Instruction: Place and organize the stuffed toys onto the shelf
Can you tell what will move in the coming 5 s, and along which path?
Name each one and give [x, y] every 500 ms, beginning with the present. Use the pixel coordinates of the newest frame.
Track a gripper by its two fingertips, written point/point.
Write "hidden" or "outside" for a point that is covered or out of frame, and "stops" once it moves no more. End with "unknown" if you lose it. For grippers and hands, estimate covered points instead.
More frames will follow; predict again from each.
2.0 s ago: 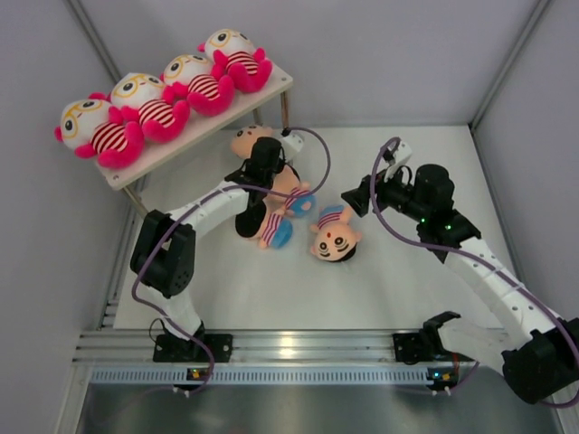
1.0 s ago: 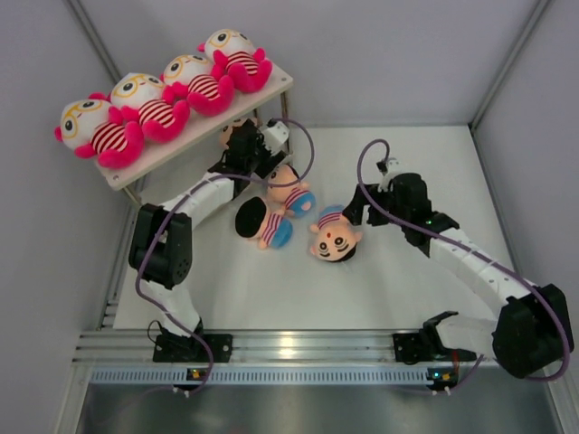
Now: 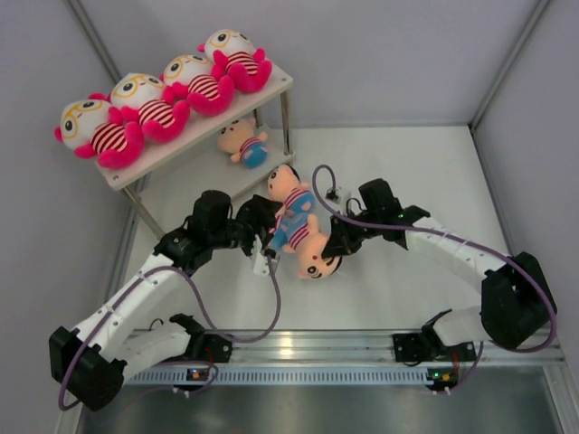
boy doll in blue shorts: [242, 142] [242, 142] [242, 142] [242, 142] [242, 142] [242, 142] [242, 142] [242, 142] [240, 139] [237, 132] [236, 131]
boy doll in blue shorts: [308, 249] [304, 271] [305, 270] [304, 259] [306, 234] [309, 229] [310, 222] [284, 201] [227, 167] [229, 171] [235, 173]
robot's left gripper: [283, 206]/[274, 235] [289, 246]/[269, 265] [290, 251]/[279, 261] [297, 245]/[277, 264] [312, 216]/[295, 243] [311, 209]/[296, 238] [309, 227]/[309, 227] [282, 187]/[283, 188] [220, 173]/[222, 173] [222, 165]/[223, 165] [227, 177]/[228, 177]
robot's right gripper: [323, 254]/[324, 254] [317, 274]/[318, 272] [316, 274]/[317, 273] [318, 252]/[319, 251] [314, 237]/[315, 236] [316, 236]/[317, 235] [317, 238]/[318, 237] [325, 222]/[341, 212] [332, 219]/[350, 208] [333, 218]/[351, 207] [325, 216]/[343, 205]

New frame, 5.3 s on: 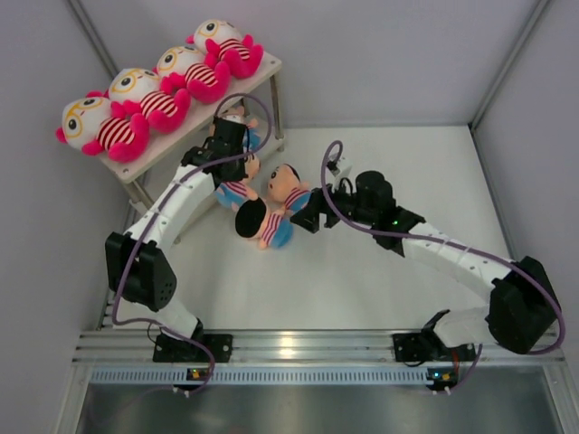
boy doll in blue shorts: [238, 176] [243, 168] [244, 167] [245, 168] [263, 177] [264, 181] [265, 179] [233, 166] [220, 158] [212, 152] [216, 147]
robot's left gripper: [234, 175]/[236, 175] [237, 166]/[238, 165] [239, 167]/[240, 166] [240, 167]/[241, 166] [231, 177]/[250, 197] [261, 198]/[262, 231] [262, 205]/[262, 205] [238, 174]/[238, 174] [218, 166]/[218, 166] [224, 164]/[224, 164] [228, 157]/[231, 163]
robot's right gripper: [291, 218]/[307, 207] [250, 198]/[267, 194] [235, 202]/[250, 197] [237, 195]/[238, 195] [263, 207]/[264, 206] [266, 212]/[267, 211] [267, 211]/[270, 209] [288, 207]/[301, 205] [293, 208]/[306, 205] [304, 206]/[318, 203] [306, 205]/[320, 202]

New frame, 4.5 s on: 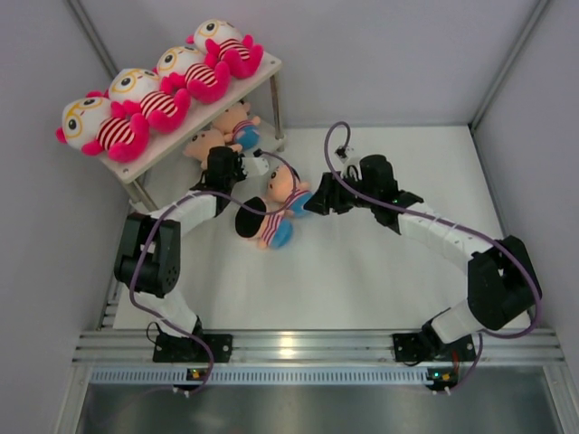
boy doll in blue shorts: [290, 190] [290, 190] [290, 190] [290, 190] [290, 190] [291, 180] [274, 171] [226, 176] [190, 184] [190, 173] [193, 168]
robot's left gripper: [224, 163]/[224, 163] [227, 154]/[232, 166] [227, 143]/[239, 167] [280, 180]/[292, 202] [293, 196]/[303, 221] [298, 196]/[298, 196] [286, 165]/[286, 165] [230, 190]/[230, 190] [200, 197]/[200, 197] [198, 184]/[198, 184] [203, 175]/[203, 175]
robot's right gripper: [305, 206]/[319, 203] [306, 205]/[320, 202] [311, 211]/[329, 209] [341, 211]/[359, 214] [353, 215]/[371, 218] stops

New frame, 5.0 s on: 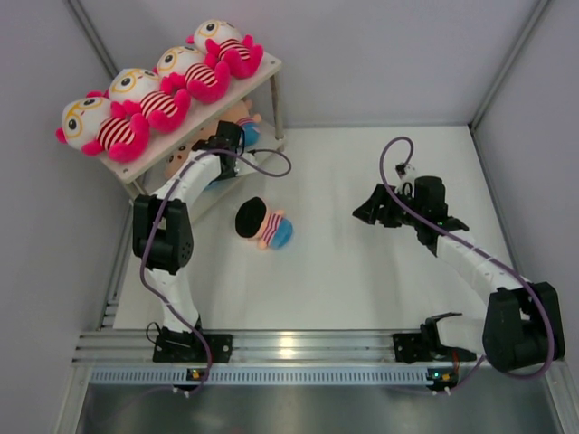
boy doll in blue shorts: [262, 223] [262, 223] [262, 223] [262, 223] [258, 223] [261, 223] [267, 212] [280, 209] [300, 209] [303, 212] [291, 212]
robot's left gripper: [204, 175]/[204, 175] [213, 166]/[217, 184] [228, 156]/[232, 181] [267, 192]/[272, 222] [256, 210]/[261, 229] [262, 223]/[262, 223] [269, 208]/[269, 208] [271, 205]/[277, 213] [282, 186]/[288, 218] [303, 205]/[299, 236] [309, 217]/[303, 235]
robot's right gripper: [354, 212]/[372, 214] [355, 212]/[372, 214] [351, 212]/[368, 213] [331, 213]/[344, 217] [330, 214]/[343, 218] [309, 224]/[320, 228] [285, 209]/[294, 211] [297, 209]/[297, 209] [329, 218]/[330, 216] [318, 223]/[319, 222] [313, 223]/[313, 221]

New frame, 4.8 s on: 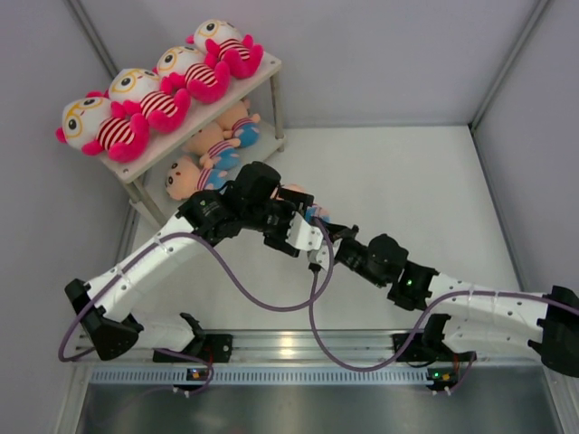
boy doll in blue shorts: [299, 208] [278, 219] [252, 224] [217, 217] [196, 207] [200, 198] [190, 177] [174, 184] [162, 191] [156, 193] [162, 197]
robot's left gripper: [307, 208]/[299, 238] [306, 226]/[306, 226] [252, 244]/[252, 244] [235, 229]/[235, 229] [219, 218]/[219, 218] [223, 216]/[223, 216] [212, 194]/[212, 194] [190, 193]/[190, 193] [181, 202]/[181, 202] [177, 205]/[177, 205] [185, 214]/[185, 214]
robot's right gripper: [315, 222]/[315, 221] [311, 226]/[313, 221] [309, 236]/[319, 217] [311, 231]/[323, 211] [313, 229]/[325, 209] [314, 228]/[326, 208] [314, 227]/[326, 208] [314, 229]/[326, 210] stops

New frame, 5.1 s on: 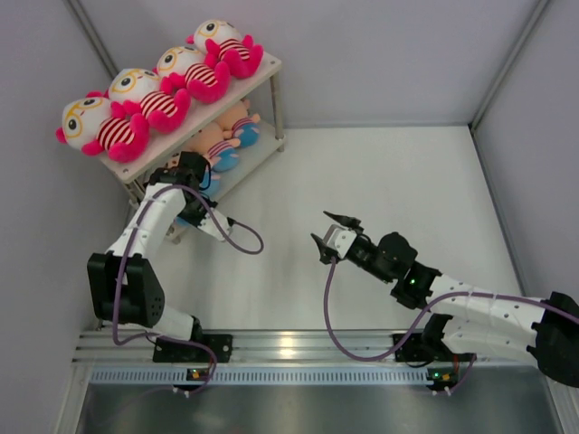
boy doll in blue shorts: [164, 198] [159, 194] [158, 201] [159, 203] [162, 206] [163, 208] [161, 209] [160, 209] [159, 210] [162, 208] [166, 206]
robot's left gripper: [187, 213]/[187, 213] [185, 207]/[185, 207] [186, 208]/[178, 226] [189, 204]/[177, 231] [192, 192]/[181, 219] [202, 174]/[209, 201] [192, 183]/[207, 199] [177, 191]/[194, 205] [175, 199]/[191, 208] [184, 209]/[184, 209] [191, 212]/[191, 212]

